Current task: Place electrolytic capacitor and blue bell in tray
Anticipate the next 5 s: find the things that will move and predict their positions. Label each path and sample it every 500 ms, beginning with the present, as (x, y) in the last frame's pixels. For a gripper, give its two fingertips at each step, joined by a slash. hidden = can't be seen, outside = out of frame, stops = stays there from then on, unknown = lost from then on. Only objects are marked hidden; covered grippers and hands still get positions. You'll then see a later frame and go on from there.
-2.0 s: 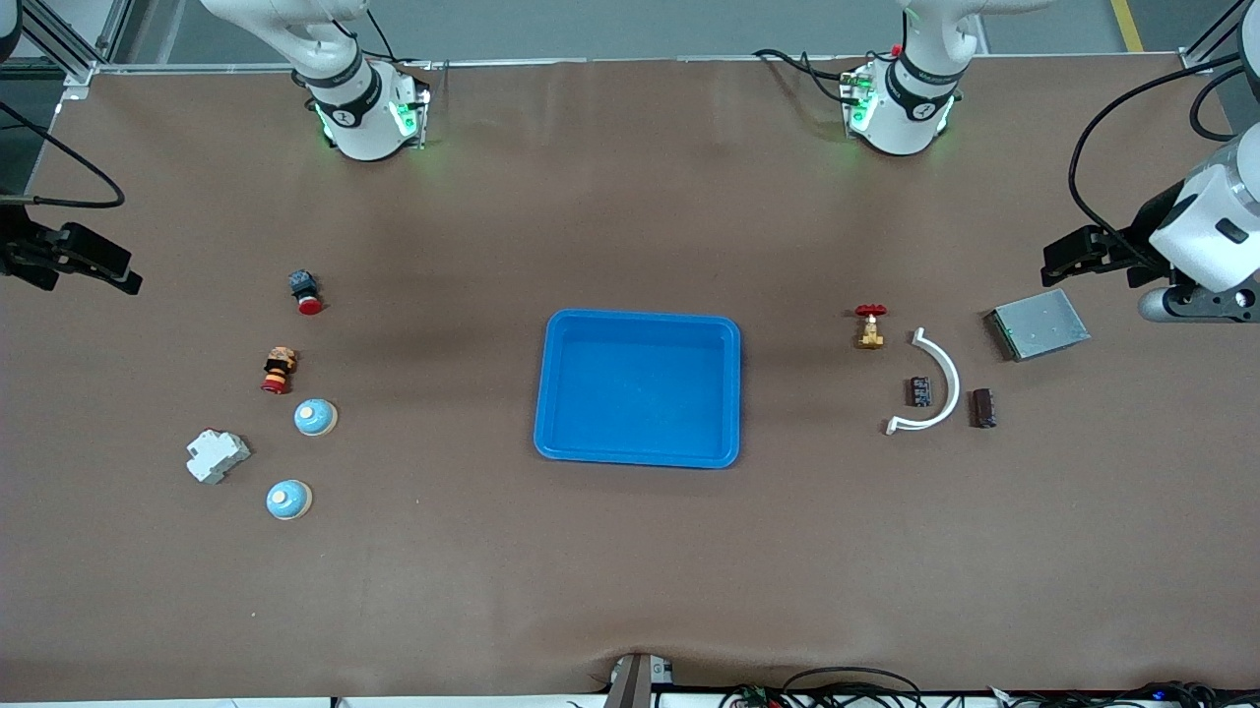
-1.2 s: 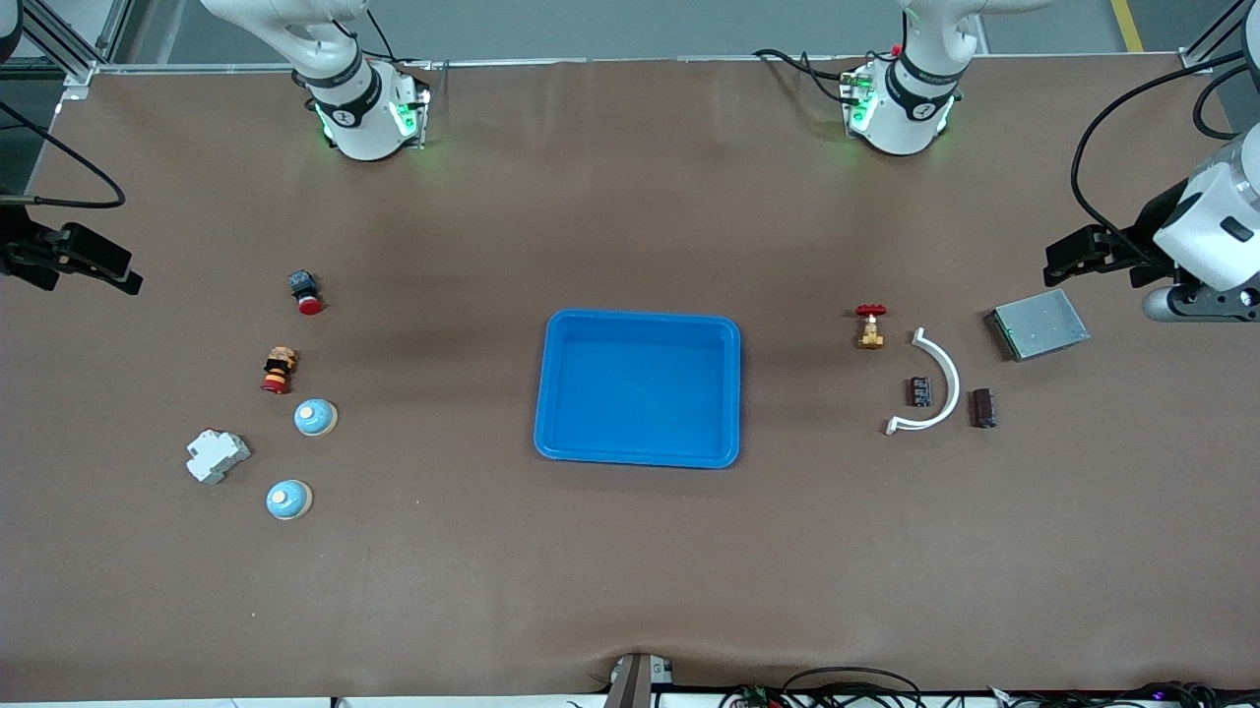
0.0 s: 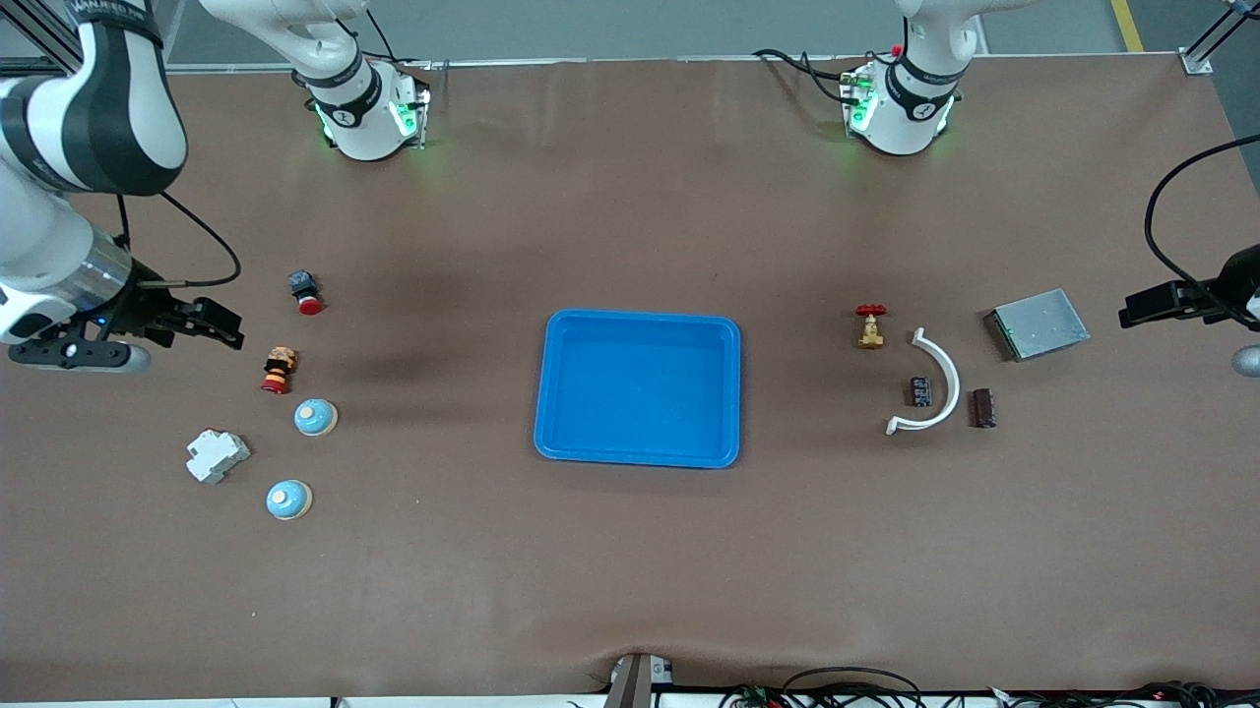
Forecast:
blue bell: (315, 417) (315, 417) (315, 417) (315, 417) (315, 417) (324, 417) (339, 418) (355, 419) (420, 408) (510, 379) (566, 345)
robot's left gripper: (1124, 322)/(1200, 318) (1127, 353)/(1197, 355) (1086, 384)/(1149, 389) (1053, 395)/(1113, 402) (1034, 407)/(1091, 414) (992, 425)/(1048, 424) (977, 429)/(1031, 426) (974, 421)/(1026, 417) (974, 415)/(1025, 411) (967, 411)/(1017, 408) (963, 411)/(1013, 408)
robot's right gripper: (174, 342)/(238, 344) (214, 372)/(272, 375) (245, 387)/(298, 390) (263, 406)/(314, 409) (271, 413)/(321, 416) (282, 417)/(332, 421) (291, 419)/(333, 421) (310, 421)/(343, 425) (404, 405)/(436, 416) (495, 373)/(524, 389) (554, 326)/(583, 346)

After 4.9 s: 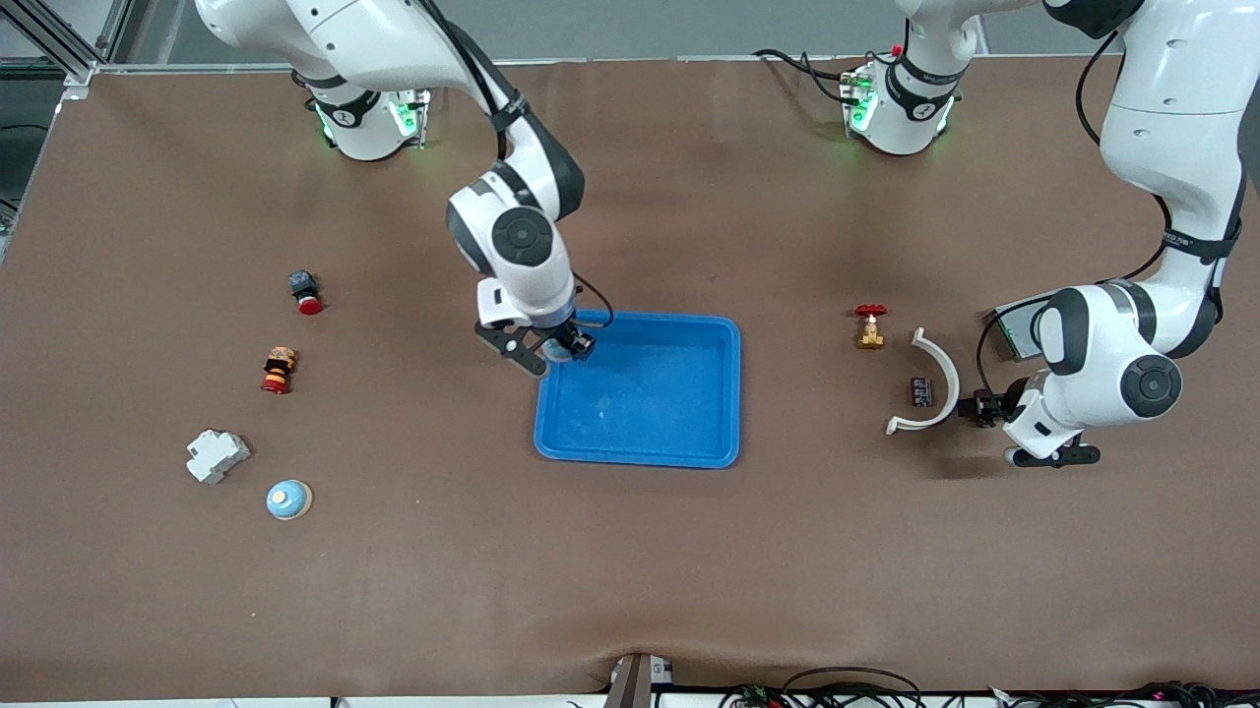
blue bell: (563, 346) (577, 342) (587, 352) (593, 357) stops
dark brown electrolytic capacitor: (982, 407) (982, 407) (988, 410) (985, 414) (977, 418) (890, 407) (779, 393) hidden hidden hidden hidden
robot's left gripper: (963, 410)/(1013, 407) (972, 412)/(1003, 410) (979, 413)/(995, 412) (993, 422)/(1010, 420) (983, 423)/(1000, 418) (878, 410)/(894, 401) (783, 386)/(798, 375) (719, 378)/(731, 366) (705, 373)/(716, 361) stops
robot's right gripper: (547, 333)/(576, 352) (562, 328)/(589, 348) (573, 339)/(599, 360) (579, 347)/(605, 368) (579, 345)/(609, 371) (557, 349)/(597, 381) (467, 380)/(518, 407) (358, 417)/(416, 433) (292, 455)/(353, 458) (254, 498)/(313, 489) (245, 502)/(303, 491)

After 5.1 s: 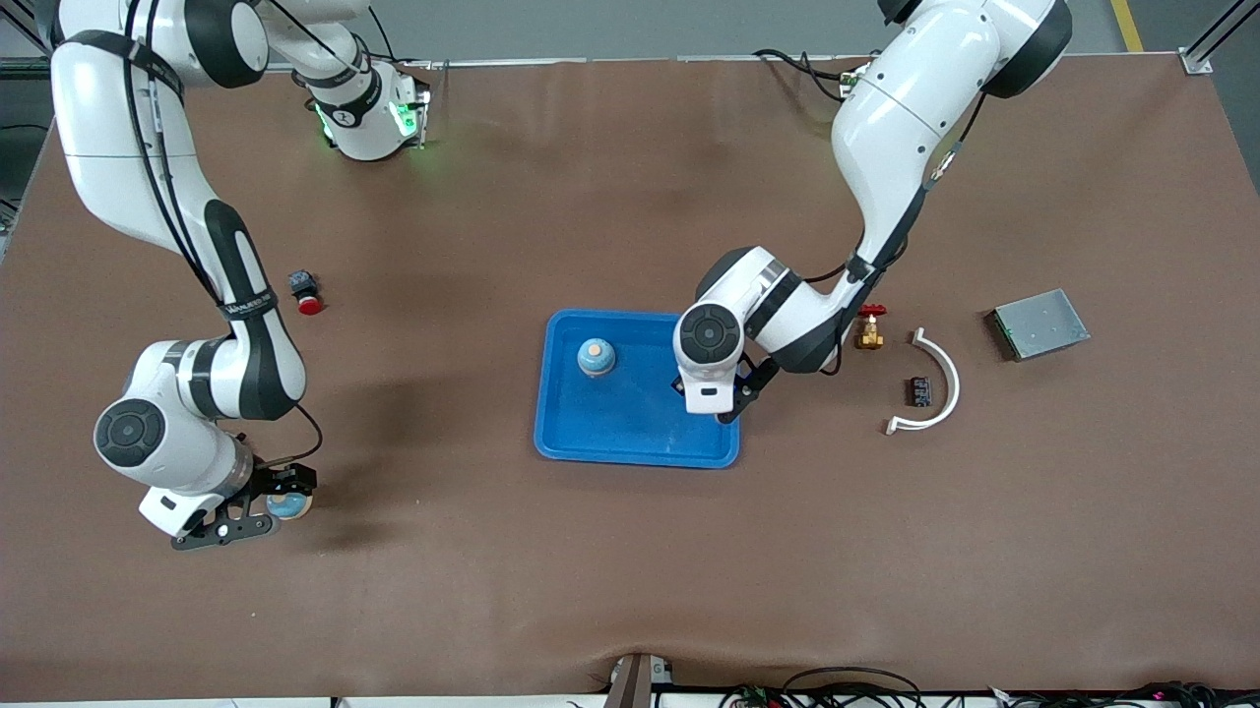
blue bell: (289, 500) (289, 500) (289, 500) (289, 500) (289, 500) (289, 500) (296, 501) (347, 485) (435, 460) (535, 423) (571, 412)
robot's left gripper: (698, 371)/(709, 359) (696, 383)/(729, 349) (774, 370)/(828, 339) (912, 349)/(979, 334) (962, 344)/(1026, 340) (920, 343)/(977, 344) (891, 365)/(942, 367) (896, 380)/(947, 384) (893, 391)/(944, 393) (889, 395)/(939, 396) (884, 394)/(933, 393)
robot's right gripper: (247, 502)/(305, 491) (255, 501)/(309, 488) (264, 511)/(317, 496) (267, 513)/(320, 495) (269, 512)/(321, 492) (263, 512)/(313, 490) (278, 511)/(314, 496) (333, 490)/(369, 483) (415, 461)/(452, 465) (524, 413)/(561, 424) (561, 401)/(596, 414)

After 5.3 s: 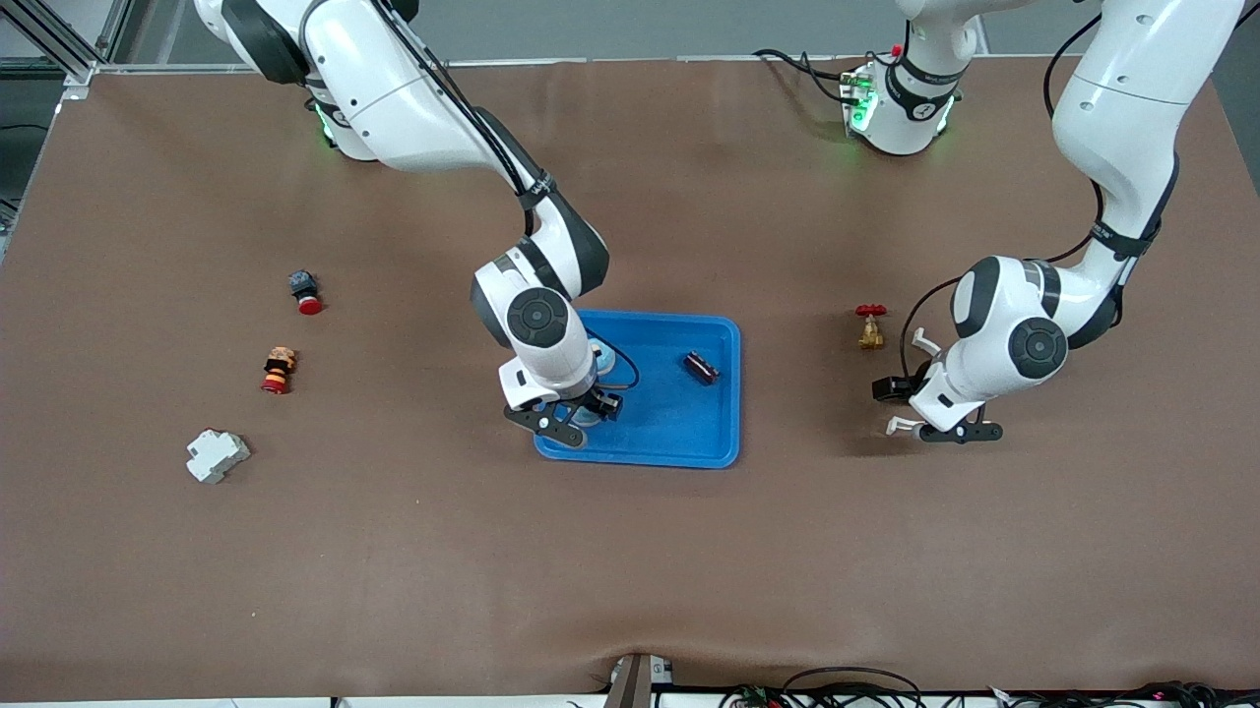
short black electrolytic capacitor: (904, 391) (900, 393) (897, 400) (851, 419) (779, 431) (738, 428) (708, 429) (699, 427) (699, 427) (699, 427) hidden
robot's left gripper: (880, 396)/(929, 394) (893, 398)/(912, 398) (892, 407)/(910, 404) (844, 431)/(860, 423) (775, 437)/(787, 423) (725, 421)/(737, 407) (710, 433)/(722, 419) (702, 429)/(714, 416) (702, 429)/(714, 416) (699, 434)/(721, 412) (689, 443)/(725, 408)
robot's right gripper: (570, 401)/(604, 414) (570, 397)/(603, 410) (570, 397)/(603, 410) (567, 396)/(611, 414) (564, 394)/(609, 414) (522, 403)/(575, 421) (387, 429)/(452, 434) (235, 423)/(306, 423) (123, 368)/(201, 367) (60, 325)/(141, 326) (25, 286)/(107, 289)

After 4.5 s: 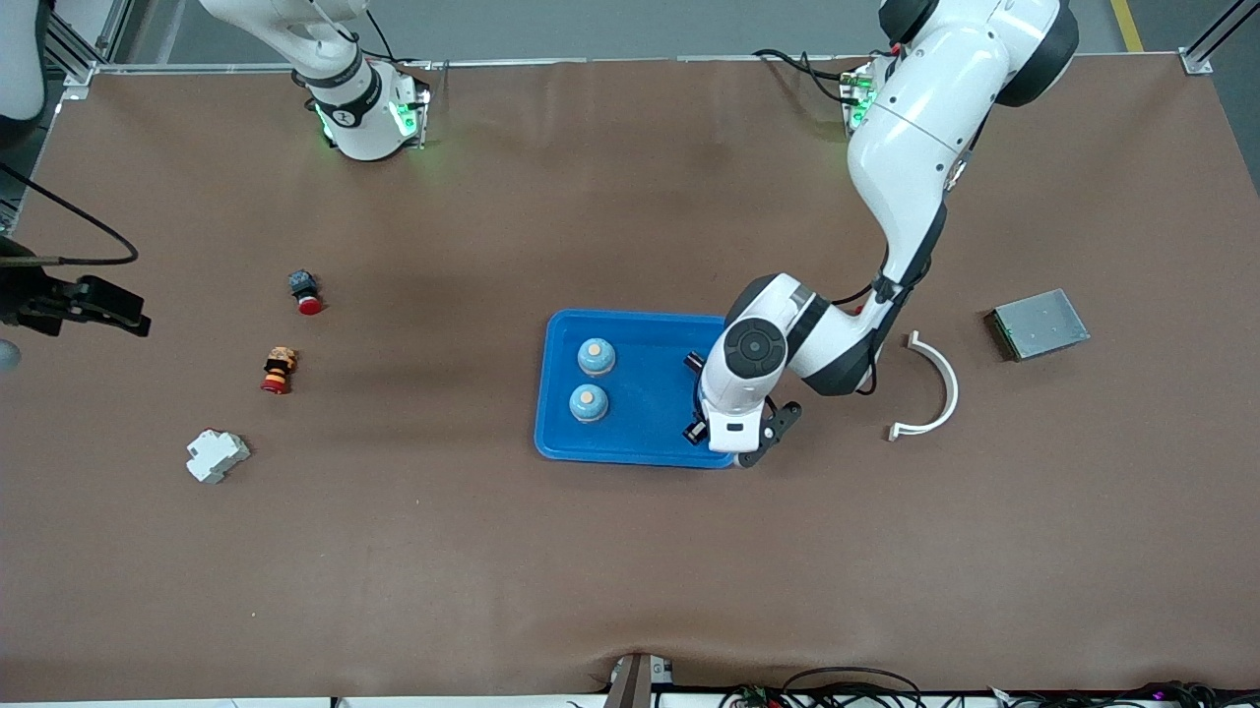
robot's left gripper: (700, 433)/(720, 413) (688, 442)/(725, 407) (711, 451)/(747, 413) (754, 450)/(797, 414) (823, 443)/(876, 414) (967, 439)/(1025, 421) (1111, 422)/(1176, 416) (1135, 378)/(1215, 376) (1115, 360)/(1201, 364) (1100, 360)/(1189, 362) (1088, 328)/(1172, 326)
robot's right gripper: (63, 328)/(145, 328) (25, 288)/(107, 291) (21, 274)/(100, 276) (49, 271)/(126, 274) (52, 269)/(129, 272) (51, 263)/(128, 266) (50, 265)/(132, 268) (47, 263)/(129, 266) (47, 268)/(129, 271) stops

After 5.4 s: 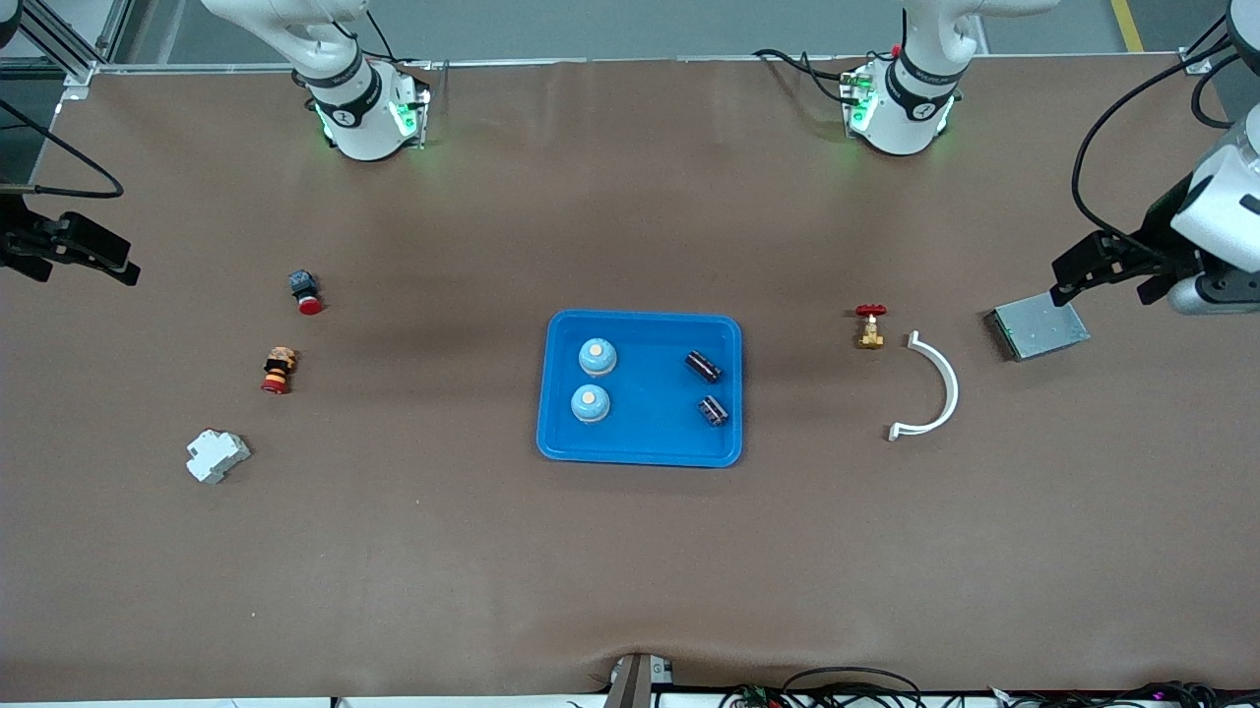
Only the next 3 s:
robot's left gripper: (1057, 301)/(1137, 299) (1069, 303)/(1149, 300) (1048, 319)/(1127, 318) (1039, 335)/(1117, 334) (1041, 348)/(1118, 348) stops

